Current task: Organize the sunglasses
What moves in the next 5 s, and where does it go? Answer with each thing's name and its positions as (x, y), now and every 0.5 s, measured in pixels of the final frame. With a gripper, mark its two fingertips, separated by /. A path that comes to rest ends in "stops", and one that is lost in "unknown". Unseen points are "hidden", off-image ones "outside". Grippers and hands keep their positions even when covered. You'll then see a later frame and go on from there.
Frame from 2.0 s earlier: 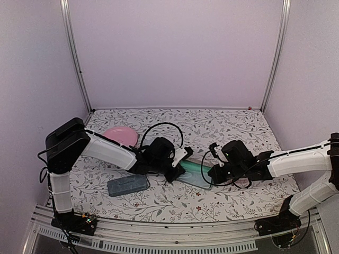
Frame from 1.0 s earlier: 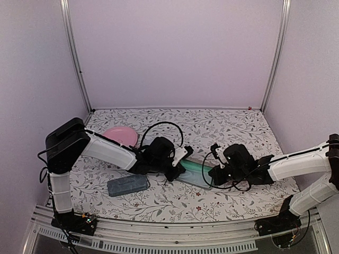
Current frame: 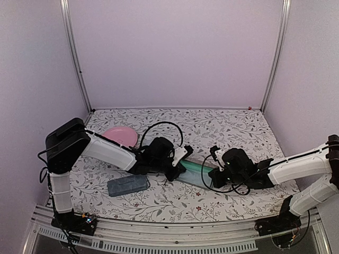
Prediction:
pink sunglasses: hidden hidden hidden hidden hidden hidden (238, 168) (238, 168) (238, 168) (236, 166) (232, 163)
robot's left gripper: (184, 169)/(184, 169) (185, 169)/(185, 169) (184, 168)/(185, 169) (182, 166)/(186, 171) (178, 165)/(183, 172) (162, 157)/(172, 166) (145, 156)/(157, 164) (146, 157)/(158, 165) (148, 157)/(158, 165) (146, 157)/(157, 166) (145, 156)/(156, 165)
robot's right gripper: (209, 174)/(210, 174) (209, 176)/(210, 176) (208, 177)/(211, 176) (208, 177)/(212, 175) (202, 182)/(208, 179) (197, 184)/(205, 180) (215, 166)/(230, 166) (240, 168)/(255, 175) (245, 176)/(259, 184) (243, 171)/(254, 178) (246, 162)/(251, 165)

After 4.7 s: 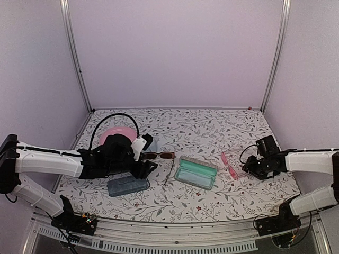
pink sunglasses: (233, 165) (231, 161) (234, 149) (221, 146) (206, 150) (199, 153) (203, 160) (203, 157) (203, 163) (202, 169) (202, 170)
robot's left gripper: (145, 157)/(156, 165) (146, 156)/(157, 165) (147, 154)/(159, 163) (157, 144)/(169, 155) (172, 136)/(178, 141) (183, 139)/(184, 140) (190, 147)/(190, 147) (194, 151)/(196, 152) (188, 147)/(194, 150) (197, 147)/(200, 150) (204, 162)/(205, 164)
robot's right gripper: (243, 167)/(252, 172) (247, 157)/(250, 158) (249, 144)/(250, 144) (240, 131)/(241, 131) (215, 134)/(215, 134) (208, 135)/(209, 135) (211, 137)/(212, 137) (211, 133)/(212, 133) (211, 139)/(212, 139) (209, 143)/(209, 143) (207, 145)/(208, 144)

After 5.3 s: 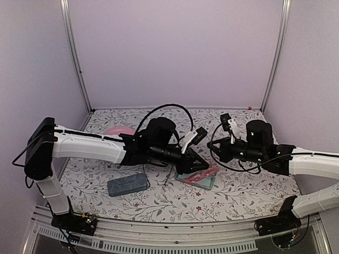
pink sunglasses: (203, 172) (206, 169) (208, 166) (206, 164) (206, 163) (206, 164) (204, 166) (200, 167) (198, 168) (195, 172) (191, 176)
robot's left gripper: (206, 165)/(208, 167) (187, 151)/(194, 163) (183, 160)/(194, 164) (187, 165)/(197, 166) (191, 163)/(197, 164) (191, 163)/(196, 164) (190, 163)/(195, 165) (189, 163)/(195, 166) (187, 164)/(192, 166) (181, 168)/(185, 169) (174, 173)/(177, 171)
robot's right gripper: (208, 144)/(209, 144) (213, 149)/(214, 149) (219, 142)/(219, 142) (221, 140)/(222, 140) (221, 140)/(221, 140) (218, 141)/(221, 141) (209, 149)/(217, 147) (198, 164)/(206, 156) (195, 171)/(203, 162) (199, 172)/(209, 160) (196, 187)/(205, 174)

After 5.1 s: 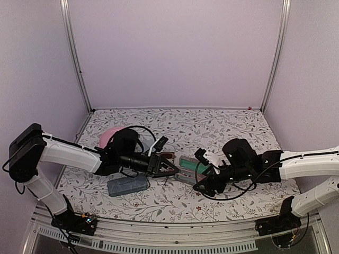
robot's left gripper: (174, 173)/(178, 171) (175, 175)/(178, 172) (176, 176)/(179, 174) (176, 176)/(179, 174) (173, 178)/(178, 175) (164, 169)/(172, 169) (160, 165)/(169, 166) stops
robot's right gripper: (193, 189)/(202, 176) (185, 182)/(191, 173) (187, 184)/(191, 178) (187, 184)/(191, 178) (191, 184)/(194, 179) (196, 179)/(199, 174) (194, 182)/(196, 178) (194, 183)/(197, 178) (194, 184)/(197, 177) (195, 182)/(199, 176) (197, 179)/(202, 172)

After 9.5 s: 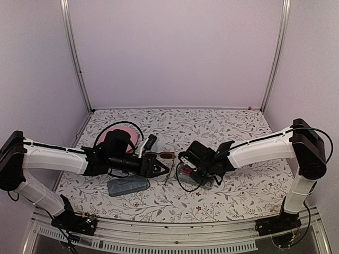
robot's right gripper: (195, 175)/(200, 169) (196, 174)/(199, 170) (195, 176)/(198, 172) (194, 178)/(197, 173) (193, 180)/(196, 175) (188, 185)/(194, 176) (187, 183)/(199, 166) (189, 185)/(200, 169) (189, 185)/(197, 172) (189, 185)/(196, 174) (188, 187)/(196, 173)

